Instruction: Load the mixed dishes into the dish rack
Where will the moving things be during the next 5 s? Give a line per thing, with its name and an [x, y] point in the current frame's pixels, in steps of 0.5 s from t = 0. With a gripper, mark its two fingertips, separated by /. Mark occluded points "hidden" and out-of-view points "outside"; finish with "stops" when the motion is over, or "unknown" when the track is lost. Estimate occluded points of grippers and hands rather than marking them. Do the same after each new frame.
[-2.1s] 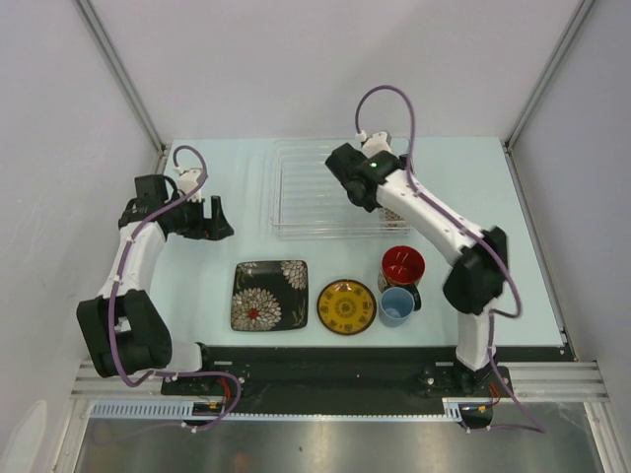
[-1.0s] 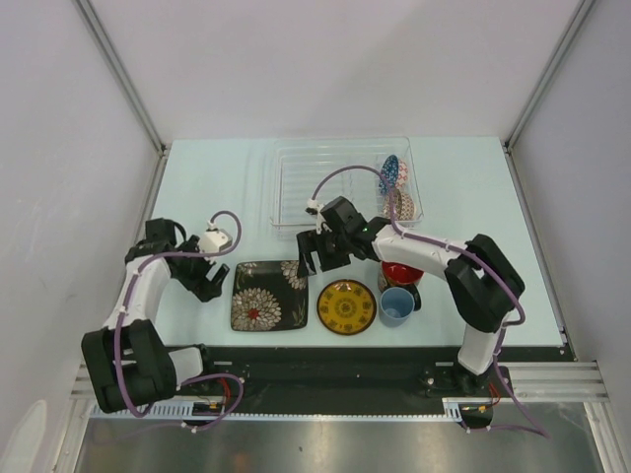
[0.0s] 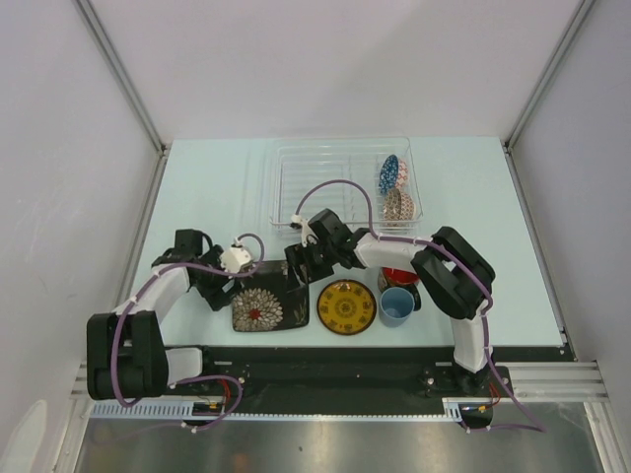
black floral square plate: [270, 296] [277, 293] [275, 294] [272, 289] [270, 284] [275, 291] [286, 269] [300, 199] hidden hidden hidden
robot's left gripper: [215, 278]/[230, 302] [222, 270]/[237, 295] [223, 273]/[237, 299] [226, 278]/[240, 303] [227, 282]/[241, 307] [225, 243]/[245, 265] [204, 217]/[228, 231] [203, 216]/[226, 225] [205, 220]/[227, 228] [207, 224]/[228, 230] [209, 229]/[230, 232]
robot's right gripper: [287, 290]/[305, 282] [287, 279]/[306, 273] [288, 276]/[301, 271] [267, 260]/[272, 257] [270, 257]/[273, 255] [282, 264]/[284, 263] [294, 252]/[295, 251] [303, 168]/[305, 167] [344, 124]/[346, 122] [354, 126]/[354, 125] [359, 125]/[360, 123]

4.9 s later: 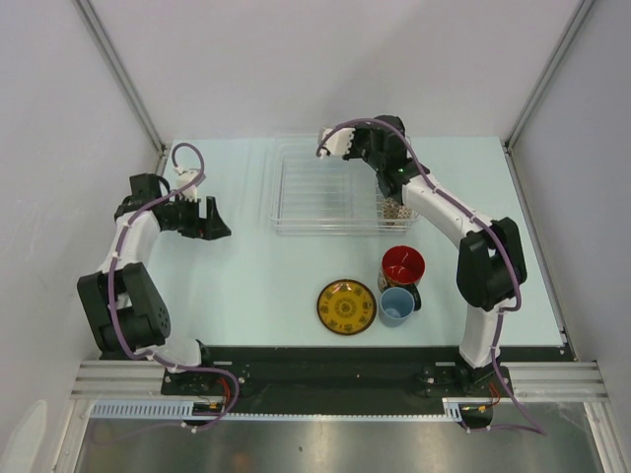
robot's left gripper: [209, 228]/[230, 232] [209, 229]/[230, 232] [209, 228]/[230, 231] [209, 228]/[230, 231] [210, 229]/[230, 231] [210, 229]/[230, 232] [210, 229]/[230, 231] [210, 228]/[230, 231] [210, 228]/[230, 231] [208, 220]/[229, 225] [238, 218]/[256, 238]
robot's right gripper: [359, 125]/[359, 123] [360, 132]/[360, 130] [361, 134]/[362, 132] [356, 140]/[356, 139] [363, 145]/[363, 144] [369, 149]/[369, 148] [358, 155]/[358, 151] [360, 170]/[363, 149] [356, 168]/[370, 136] [344, 195]/[374, 172] [332, 295]/[354, 274]

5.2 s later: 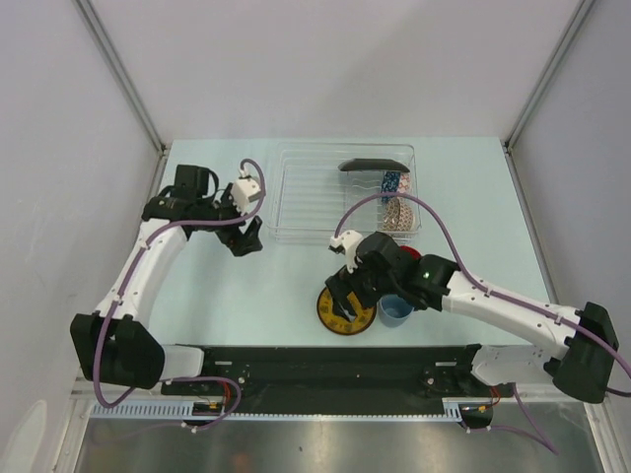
yellow round plate: [346, 306] [346, 306] [346, 306] [349, 307] [351, 308] [346, 308] [330, 304] [320, 300] stops
light blue cup: [396, 305] hidden hidden [410, 305] stops
robot's left gripper: [246, 224]/[262, 247] [249, 226]/[265, 249] [248, 228]/[264, 251] [248, 228]/[263, 251] [247, 232]/[263, 254] [243, 230]/[259, 253] [234, 230]/[252, 252] [233, 230]/[251, 252] [233, 230]/[251, 252] [245, 256]/[259, 281] [263, 273]/[270, 302]
robot's right gripper: [334, 310]/[356, 288] [344, 331]/[362, 311] [346, 342]/[364, 322] [350, 323]/[371, 306] [346, 310]/[366, 295] [329, 316]/[343, 298] [300, 305]/[313, 288] [289, 301]/[302, 283] [300, 267]/[318, 252] [329, 290]/[346, 282] [329, 298]/[345, 291]

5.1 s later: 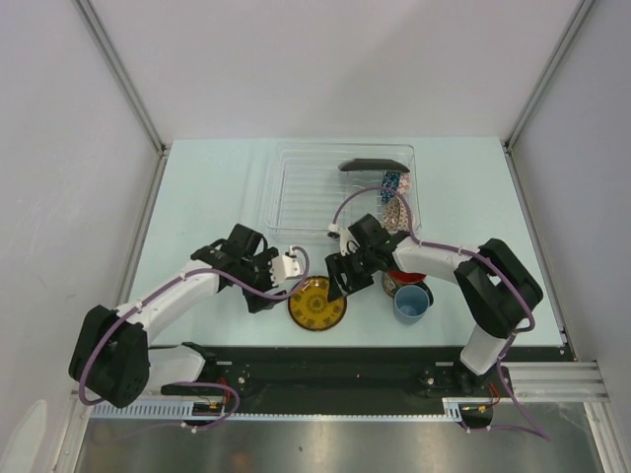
yellow round plate: [317, 303] [315, 304] [315, 305] [318, 305] [319, 305] [320, 303] [326, 254] [333, 190] hidden hidden hidden
robot's left gripper: [266, 278]/[272, 306] [274, 288]/[277, 316] [283, 291]/[284, 320] [290, 293]/[292, 322] [295, 290]/[297, 319] [293, 290]/[296, 319] [262, 215]/[278, 243] [218, 195]/[241, 210] [218, 197]/[240, 208] [217, 191]/[240, 201] [216, 189]/[239, 199]
robot's right gripper: [329, 300]/[344, 293] [325, 301]/[338, 297] [324, 301]/[337, 298] [325, 298]/[337, 296] [320, 288]/[327, 286] [329, 290]/[329, 290] [334, 267]/[335, 267] [344, 178]/[345, 178] [361, 167]/[362, 166] [358, 177]/[358, 176] [363, 182]/[363, 181]

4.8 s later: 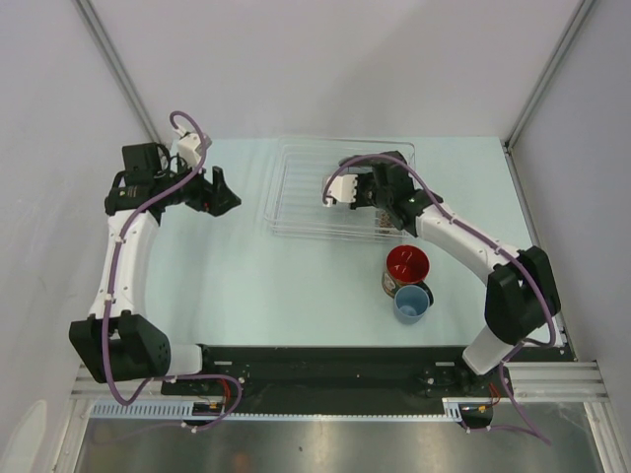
light blue cup: [410, 305] [410, 305] [410, 305] [410, 305] [410, 305] [410, 305] [410, 305] [410, 305] [410, 305] [410, 305] [381, 325]
robot's left gripper: [216, 189]/[239, 200] [216, 191]/[239, 201] [216, 191]/[239, 201] [217, 190]/[239, 200] [217, 193]/[240, 202] [218, 192]/[241, 204] [225, 196]/[247, 208] [224, 197]/[247, 209] [223, 197]/[246, 209] [223, 197]/[246, 209] [222, 210]/[245, 222]
robot's right gripper: [361, 181]/[361, 180] [364, 185]/[364, 184] [362, 187]/[362, 186] [359, 203]/[360, 197] [359, 216]/[371, 184] [402, 180]/[432, 170] [367, 263]/[399, 247] [377, 278]/[406, 264] [378, 286]/[402, 275] [380, 286]/[395, 279] [387, 283]/[389, 281]

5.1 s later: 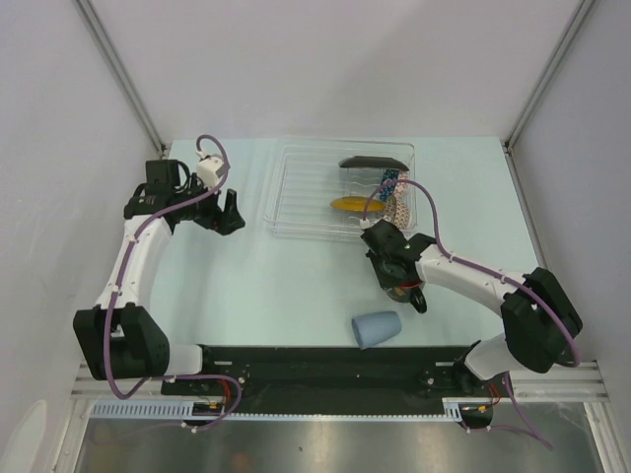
black patterned mug with red interior: [404, 279] [416, 265] [403, 207] [346, 135] [319, 131] [309, 129] [304, 127] [302, 124] [293, 123] [271, 118] [262, 117]
light blue cup: [377, 328] [355, 350] stops
robot's left gripper: [222, 211]/[244, 223] [222, 199]/[249, 214] [235, 174]/[261, 189] [257, 161]/[277, 174] [284, 165]/[297, 171] [303, 162]/[315, 166] [311, 165]/[322, 169] [313, 167]/[315, 167] [302, 170]/[304, 170] [274, 156]/[276, 155] [281, 161]/[285, 161]
robot's right gripper: [387, 282]/[389, 281] [401, 268]/[404, 267] [389, 205]/[393, 204] [339, 118]/[339, 119] [323, 115]/[321, 117] [312, 118]/[311, 120] [310, 113]/[308, 115] [309, 114]/[307, 115] [312, 123]/[305, 129] [322, 138]/[316, 145] [373, 135]/[367, 138]

